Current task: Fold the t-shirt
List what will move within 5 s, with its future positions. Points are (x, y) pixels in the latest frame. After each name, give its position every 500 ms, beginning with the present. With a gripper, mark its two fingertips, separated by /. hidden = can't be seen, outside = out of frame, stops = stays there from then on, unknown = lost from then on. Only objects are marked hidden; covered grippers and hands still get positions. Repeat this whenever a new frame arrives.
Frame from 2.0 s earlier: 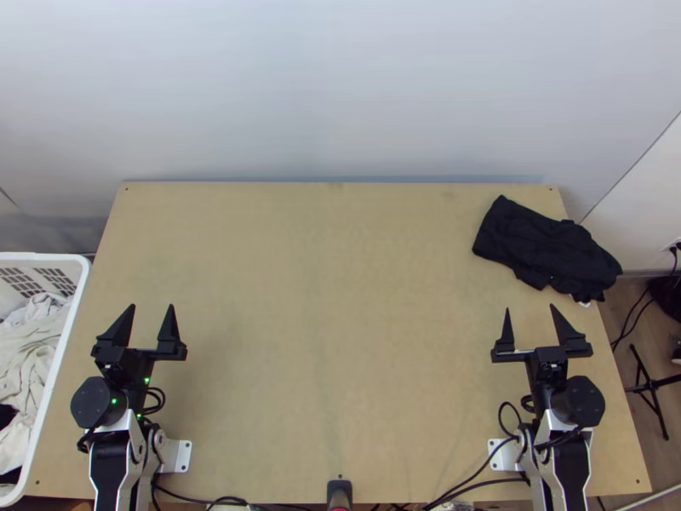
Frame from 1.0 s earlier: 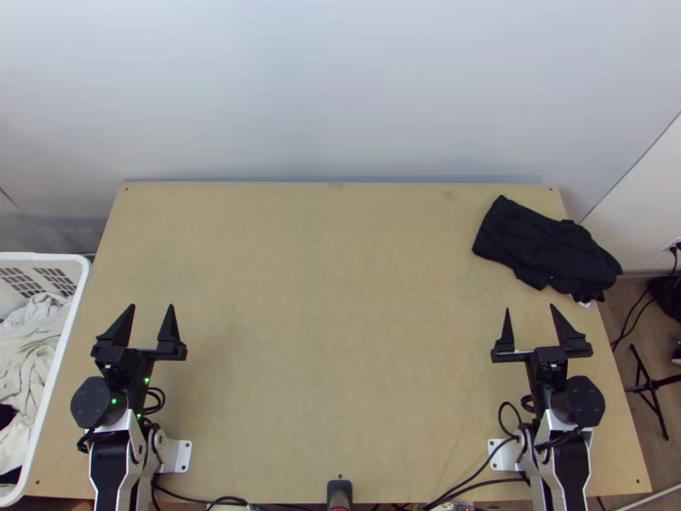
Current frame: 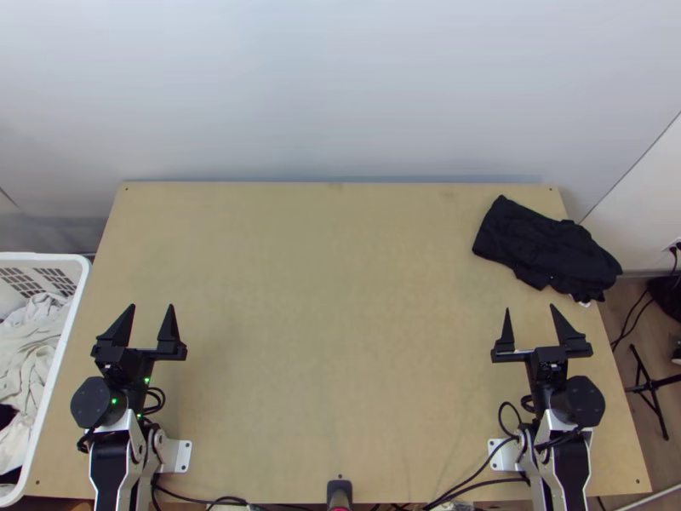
robot's left gripper: (142, 308)/(181, 309) (142, 308)/(181, 309) (142, 308)/(181, 309) (143, 308)/(181, 309) (144, 308)/(182, 309) (144, 308)/(184, 310) (145, 311)/(185, 316) (97, 282)/(141, 282) outside/(26, 293) outside/(5, 343) outside/(27, 356)
robot's right gripper: (504, 308)/(551, 304) (504, 308)/(551, 304) (504, 308)/(551, 304) (499, 309)/(545, 303) (493, 310)/(538, 303) (476, 316)/(521, 300) (487, 307)/(534, 290) (491, 265)/(540, 245) (507, 220)/(557, 208) (506, 199)/(554, 189) (493, 191)/(541, 180)

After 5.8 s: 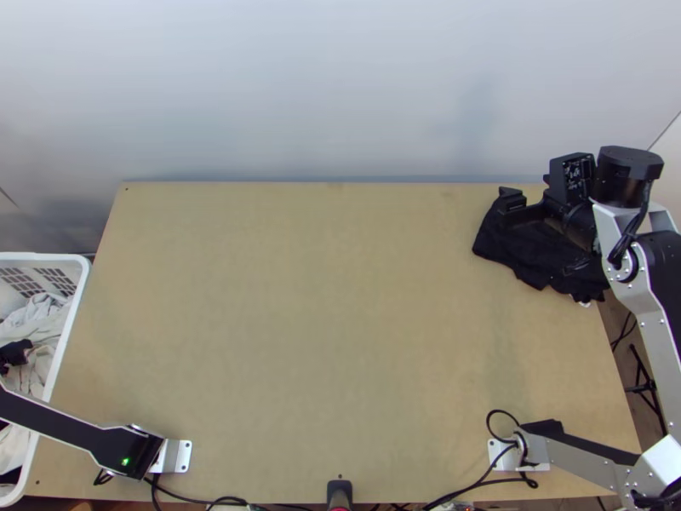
white t-shirt: (21, 361) (18, 363) (26, 344) (63, 305) (152, 312) (241, 319) (277, 322) stops
robot's left gripper: (12, 368)/(28, 360) (12, 361)/(12, 361) outside (77, 223)/(77, 223) (277, 241)/(277, 241) (400, 270)/(419, 293) (248, 230)/(276, 251) (147, 268)/(177, 279) (129, 284)/(158, 292) (145, 284)/(171, 290) (162, 286)/(179, 290)
robot's right gripper: (493, 188)/(541, 175) (492, 192)/(540, 178) (495, 198)/(545, 185) (524, 212)/(577, 202) (564, 258)/(621, 258) (594, 288)/(655, 298) (582, 295)/(640, 302) (567, 291)/(623, 296) (561, 286)/(615, 288) (558, 285)/(612, 286) (554, 285)/(607, 284)

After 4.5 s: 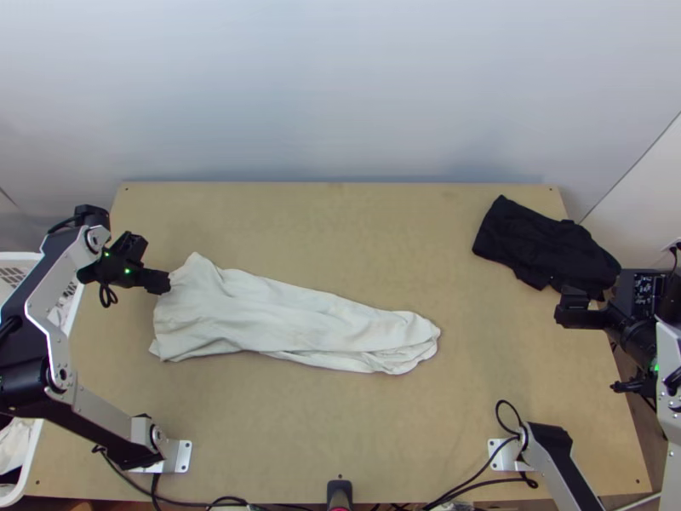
white t-shirt: (277, 322) (277, 322) (277, 320) (300, 325) (324, 329) (348, 333) stops
robot's left gripper: (145, 284)/(171, 290) (162, 286)/(179, 290) (177, 288)/(177, 288) (156, 224)/(156, 224) (340, 289)/(340, 289) (459, 326)/(472, 354) (413, 335)/(428, 377) (317, 283)/(340, 316) (239, 272)/(270, 294) (198, 290)/(233, 306) (187, 301)/(222, 314)
robot's right gripper: (558, 285)/(612, 286) (554, 285)/(607, 284) (548, 285)/(600, 281) (531, 287)/(581, 280) (563, 306)/(615, 306) (587, 324)/(643, 333) (558, 324)/(609, 327) (493, 315)/(535, 304) (417, 307)/(444, 286) (347, 297)/(367, 275) (312, 301)/(329, 280)

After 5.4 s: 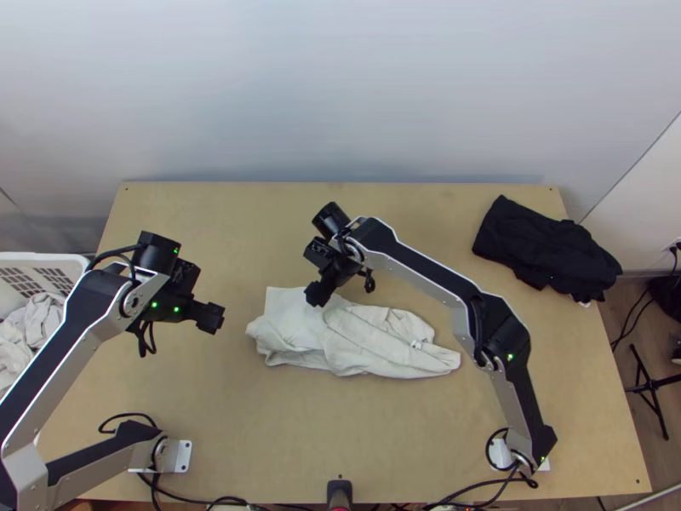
white t-shirt: (347, 335) (347, 335) (347, 335) (346, 333) (354, 316) (399, 296) (431, 286) (432, 290) (432, 288) (415, 273) (349, 248)
robot's left gripper: (187, 305)/(222, 318) (187, 309)/(222, 323) (189, 312)/(223, 326) (192, 314)/(226, 329) (216, 319)/(246, 339) (256, 312)/(281, 339) (282, 301)/(306, 329) (320, 280)/(342, 301) (338, 290)/(339, 291) (298, 257)/(298, 257) (182, 202)/(182, 202)
robot's right gripper: (304, 305)/(319, 287) (303, 303)/(314, 290) (305, 297)/(307, 295) (305, 286)/(305, 285) (334, 227)/(334, 227) (473, 160)/(473, 160) (547, 186)/(547, 186) (544, 202)/(544, 202) (544, 205)/(544, 205) (531, 206)/(531, 206) (513, 175)/(513, 175)

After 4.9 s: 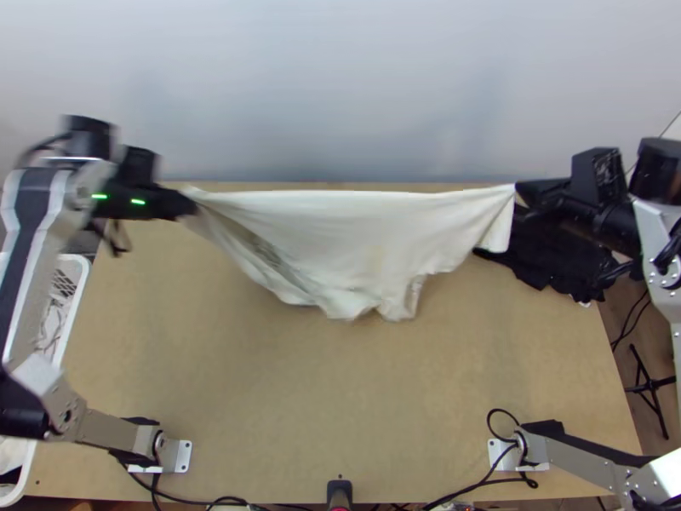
white t-shirt: (351, 243) (341, 271) (331, 298) (325, 315) stops
robot's left gripper: (203, 210)/(203, 210) (221, 271)/(221, 271) (248, 350)/(270, 373) (244, 303)/(271, 325) (223, 271)/(246, 293) (195, 274)/(220, 293) (193, 292)/(221, 299) (209, 296)/(235, 299) (216, 296)/(233, 299) (226, 300)/(226, 300) (209, 273)/(209, 273)
robot's right gripper: (511, 184)/(511, 184) (477, 238)/(477, 238) (487, 297)/(487, 297) (487, 291)/(488, 291) (487, 284)/(487, 284) (488, 282)/(488, 282) (485, 284)/(485, 284) (486, 286)/(486, 286) (487, 284)/(487, 284) (486, 286)/(486, 286) (479, 282)/(479, 282)

